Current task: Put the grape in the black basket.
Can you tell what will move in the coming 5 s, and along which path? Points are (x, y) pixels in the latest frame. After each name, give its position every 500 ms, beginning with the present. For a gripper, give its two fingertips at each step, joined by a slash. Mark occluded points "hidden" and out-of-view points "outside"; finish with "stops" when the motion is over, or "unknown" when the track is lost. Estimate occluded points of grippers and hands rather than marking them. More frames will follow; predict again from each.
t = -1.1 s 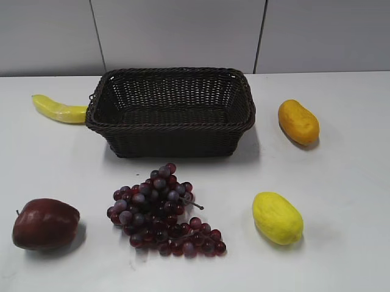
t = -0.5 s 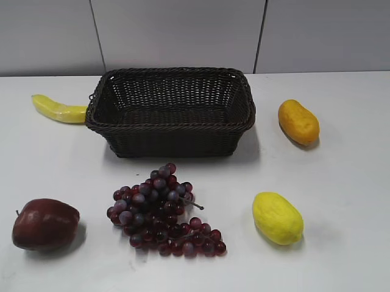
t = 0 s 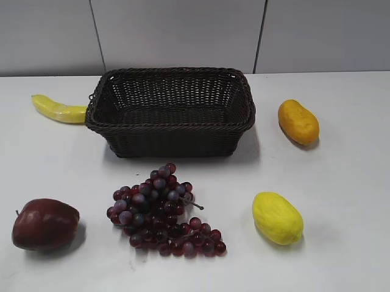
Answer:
bunch of purple grapes: (163, 216) (163, 216) (163, 216) (163, 216) (162, 216) (160, 215) (161, 199) (158, 141) (137, 64) (138, 31) (152, 25)
robot's right gripper: outside outside (255, 193)/(281, 175) (173, 207)/(197, 184) (159, 210)/(186, 193) (173, 209)/(178, 205) (166, 172)/(171, 170) (152, 102)/(157, 101) outside outside outside

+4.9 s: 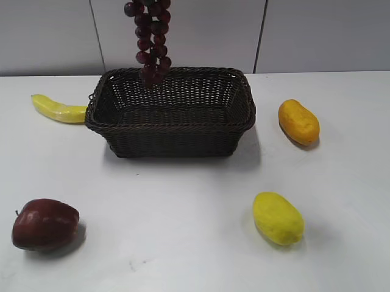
bunch of purple grapes: (151, 18) (162, 58) (174, 97) (177, 106) stops
robot's right gripper: outside outside (182, 87)/(185, 86) (163, 102)/(194, 95) (162, 7)/(199, 3) (128, 3)/(169, 3) (196, 65)/(234, 54) (332, 137)/(372, 125) outside outside outside

